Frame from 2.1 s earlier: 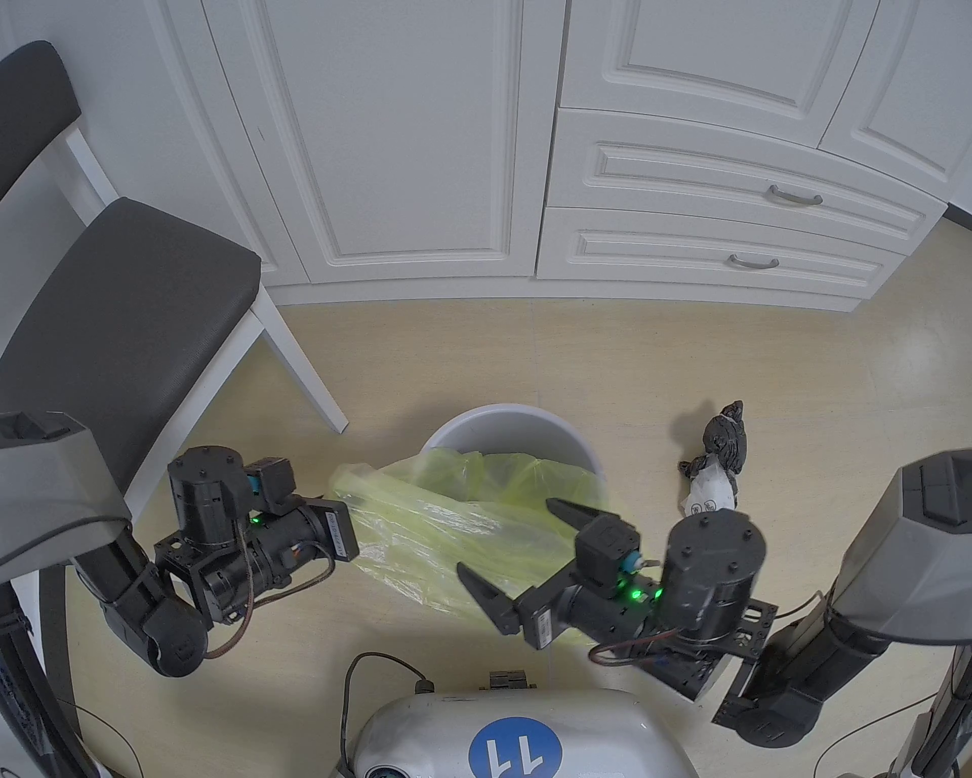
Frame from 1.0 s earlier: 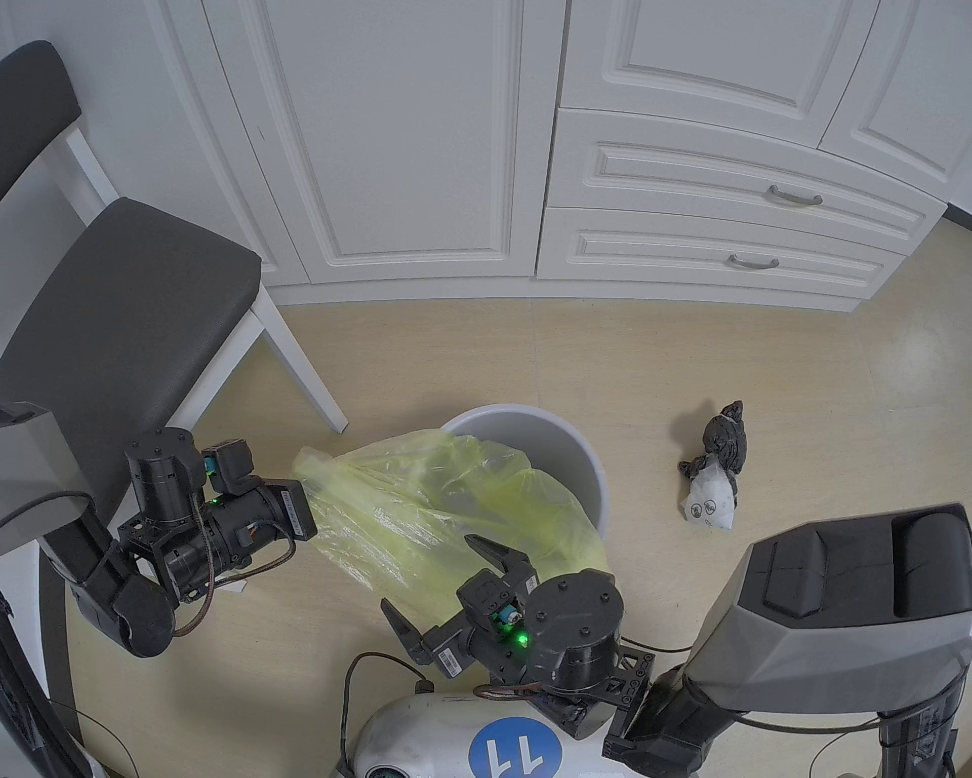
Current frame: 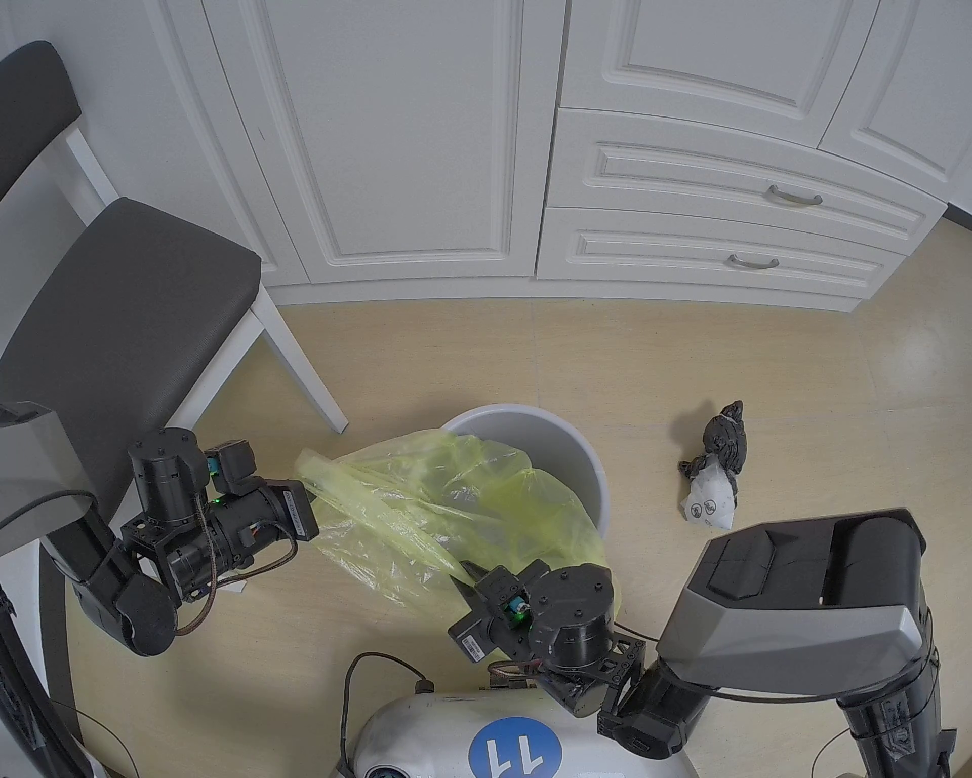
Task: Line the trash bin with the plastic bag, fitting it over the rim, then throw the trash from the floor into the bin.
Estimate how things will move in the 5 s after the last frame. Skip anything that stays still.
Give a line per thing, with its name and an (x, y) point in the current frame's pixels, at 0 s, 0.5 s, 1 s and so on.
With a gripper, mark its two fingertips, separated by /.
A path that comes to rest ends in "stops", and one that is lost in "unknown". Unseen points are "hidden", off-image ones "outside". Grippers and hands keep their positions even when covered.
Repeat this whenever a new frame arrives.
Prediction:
yellow plastic bag: (468, 526) (474, 525) (480, 524) (486, 523) (489, 501) (490, 482) (489, 479) (495, 492) (497, 492) (498, 492) (505, 487)
robot's left gripper: (326, 475)/(330, 475) (334, 486)/(338, 486) (351, 504)/(354, 504) (325, 509)/(384, 513) (321, 526)/(382, 537) (325, 529)/(387, 539) (321, 523)/(382, 533) (320, 518)/(381, 526) (331, 494)/(396, 487) (347, 502)/(415, 493) (327, 475)/(395, 449)
robot's right gripper: (455, 575)/(463, 569) (487, 511)/(491, 508) (514, 444)/(518, 442) (527, 414)/(531, 412) (539, 365)/(544, 365) (548, 339)/(552, 338) (511, 329)/(576, 326) (536, 359)/(621, 354) (567, 423)/(647, 440) (540, 473)/(624, 477) (621, 436)/(694, 445)

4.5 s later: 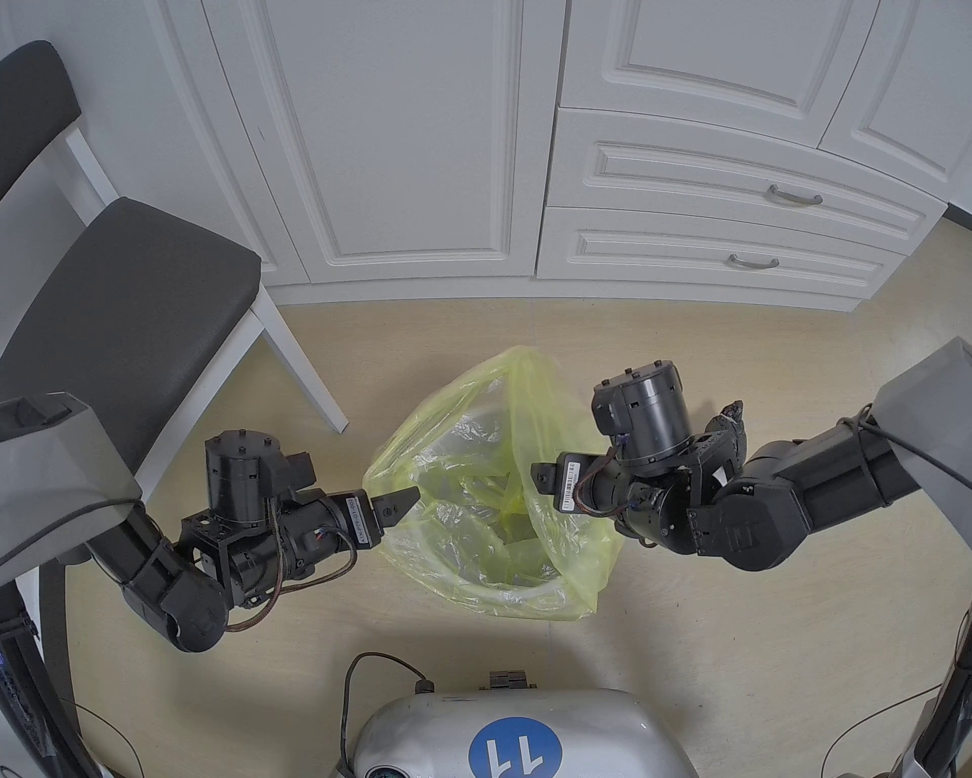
yellow plastic bag: (498, 492) (505, 487) (512, 483) (518, 479) (518, 480) (518, 481) (518, 481) (518, 479) stops
robot's left gripper: (347, 502)/(415, 493) (327, 475)/(395, 449) (330, 461)/(397, 430) (333, 457)/(399, 423) (335, 462)/(405, 433) (334, 471)/(406, 449) (338, 471)/(413, 469) (364, 469)/(438, 481) (373, 431)/(446, 431) (360, 399)/(430, 385) (346, 385)/(412, 366)
robot's right gripper: (540, 473)/(624, 477) (621, 436)/(694, 445) (648, 409)/(716, 422) (647, 433)/(712, 442) (620, 392)/(689, 409) (599, 365)/(664, 389) (587, 354)/(650, 381) (619, 374)/(688, 386) (615, 420)/(684, 423) (605, 407)/(672, 413) (614, 383)/(677, 397)

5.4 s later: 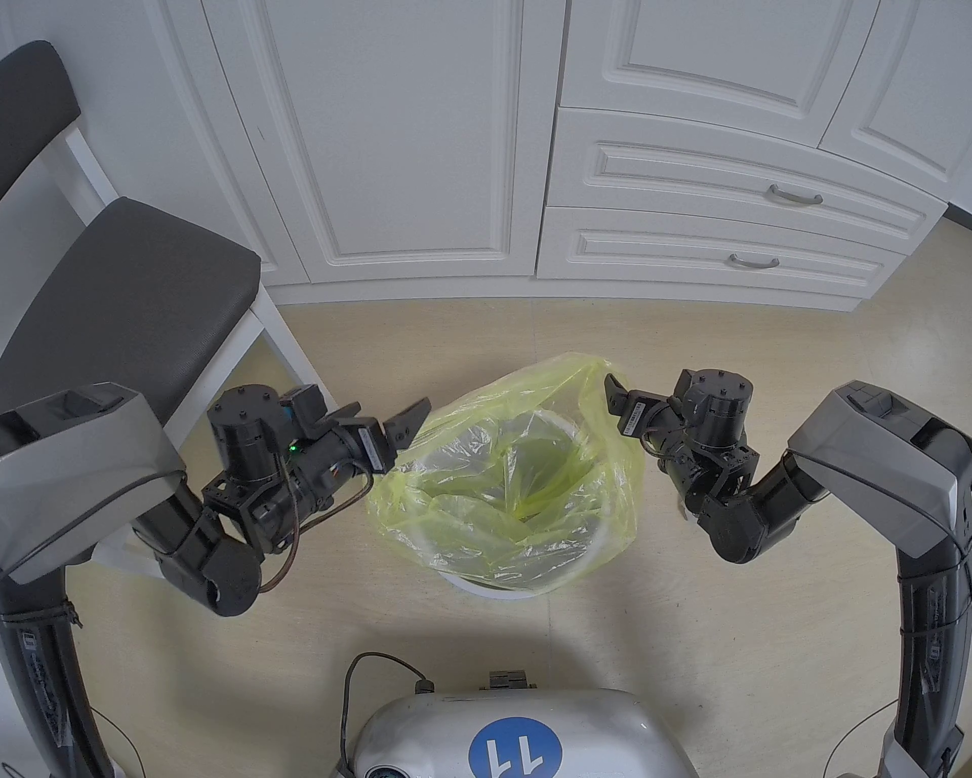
robot's left gripper: (359, 408)/(425, 404) (357, 449)/(423, 463) (350, 442)/(418, 449) (342, 429)/(408, 426) (342, 419)/(407, 413) (333, 411)/(393, 396) (338, 415)/(394, 397) (320, 437)/(376, 416) (316, 437)/(374, 417) (311, 438)/(373, 421) (311, 442)/(372, 426)
robot's right gripper: (611, 382)/(674, 396) (597, 389)/(663, 400) (610, 396)/(676, 403) (614, 402)/(679, 409) (610, 387)/(675, 397) (605, 380)/(667, 393) (600, 404)/(660, 416) (606, 423)/(665, 432) (624, 409)/(686, 417) (630, 408)/(695, 413) (621, 427)/(678, 443)

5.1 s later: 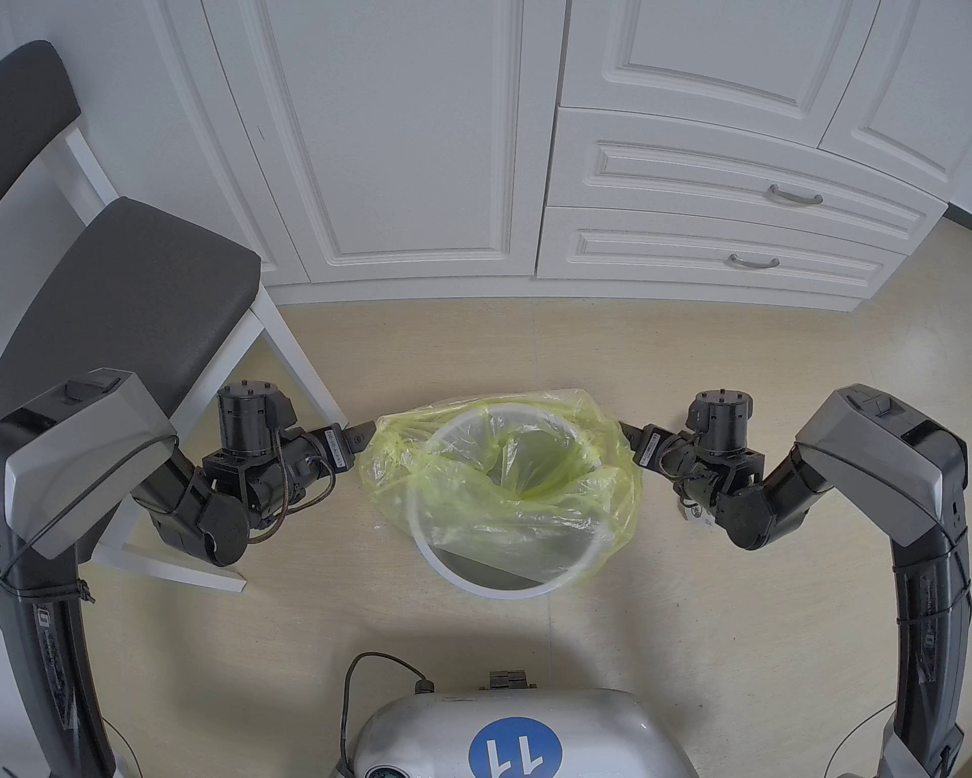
yellow plastic bag: (504, 477) (522, 466) (522, 465) (519, 466) (516, 477) (514, 490) stops
robot's left gripper: (310, 443)/(371, 427) (311, 457)/(370, 441) (312, 468)/(371, 453) (304, 454)/(363, 437) (297, 435)/(358, 417) (296, 430)/(357, 412) (295, 429)/(359, 416) (342, 467)/(404, 467) (368, 501)/(437, 503) (302, 489)/(359, 500) (294, 471)/(340, 470)
robot's right gripper: (621, 429)/(674, 449) (652, 398)/(702, 428) (637, 396)/(688, 427) (608, 394)/(669, 418) (570, 506)/(644, 495) (587, 602)/(650, 555) (574, 617)/(639, 566) (605, 565)/(675, 525) (610, 559)/(679, 522) stops

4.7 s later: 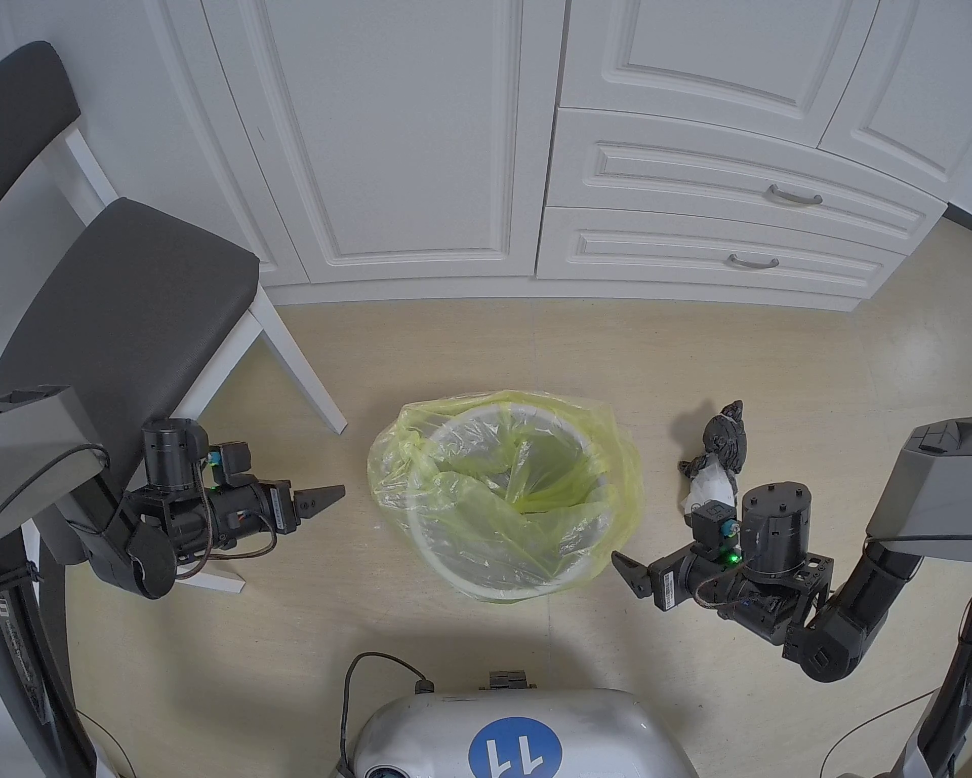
robot's left gripper: (285, 483)/(336, 487) (312, 481)/(358, 482) (345, 518)/(394, 519) (345, 535)/(395, 532) (309, 518)/(352, 518) (335, 510)/(382, 502) (348, 513)/(398, 505) (349, 523)/(400, 515) (341, 519)/(394, 512) (340, 517)/(394, 512) (322, 491)/(375, 484)
robot's right gripper: (617, 559)/(686, 523) (615, 558)/(684, 522) (610, 568)/(678, 532) (608, 566)/(677, 530) (609, 565)/(677, 529) (608, 564)/(676, 529) (602, 566)/(670, 531) (609, 556)/(677, 521) (634, 514)/(701, 486) (605, 523)/(666, 503) (608, 521)/(669, 501)

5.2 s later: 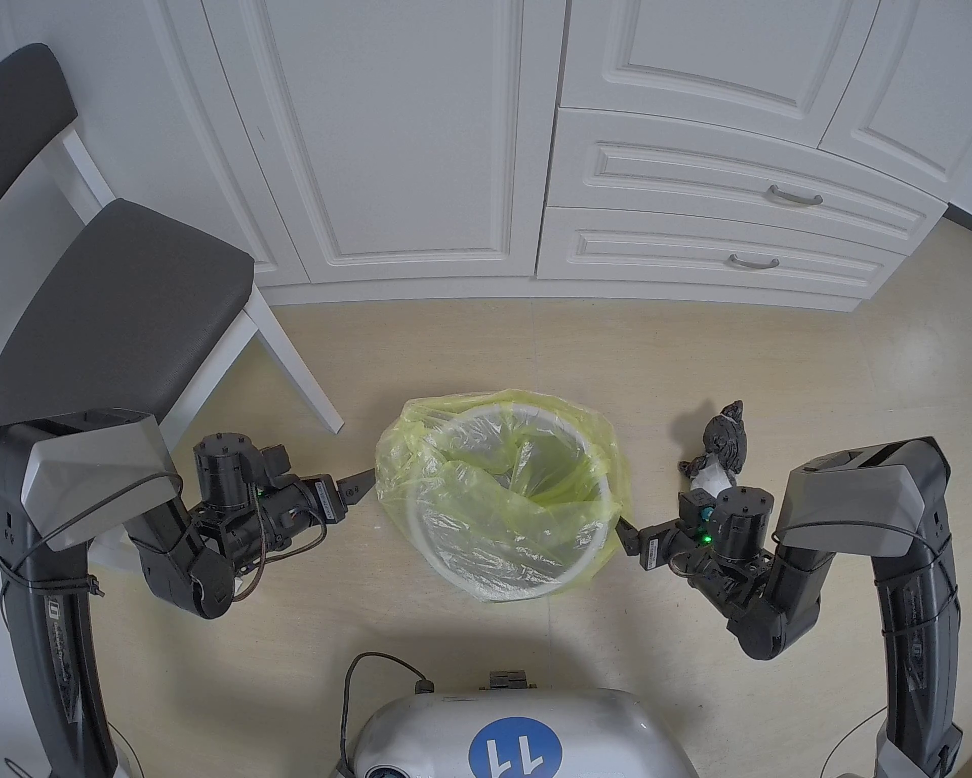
yellow plastic bag: (504, 491) (505, 491) (503, 491) (500, 490) (500, 493) (506, 500) (512, 506) stops
robot's left gripper: (322, 480)/(376, 473) (314, 459)/(368, 452) (358, 470)/(417, 468) (350, 477)/(402, 462) (335, 466)/(387, 450) (343, 482)/(394, 468) (371, 532)/(424, 520) (374, 529)/(430, 523) (369, 541)/(426, 537) stops
robot's right gripper: (617, 520)/(679, 500) (618, 534)/(679, 512) (616, 537)/(678, 515) (615, 540)/(676, 517) (614, 541)/(676, 519) (615, 537)/(677, 514) (625, 501)/(691, 479) (625, 495)/(690, 473) (614, 549)/(676, 522) (593, 576)/(652, 549) (613, 571)/(671, 551)

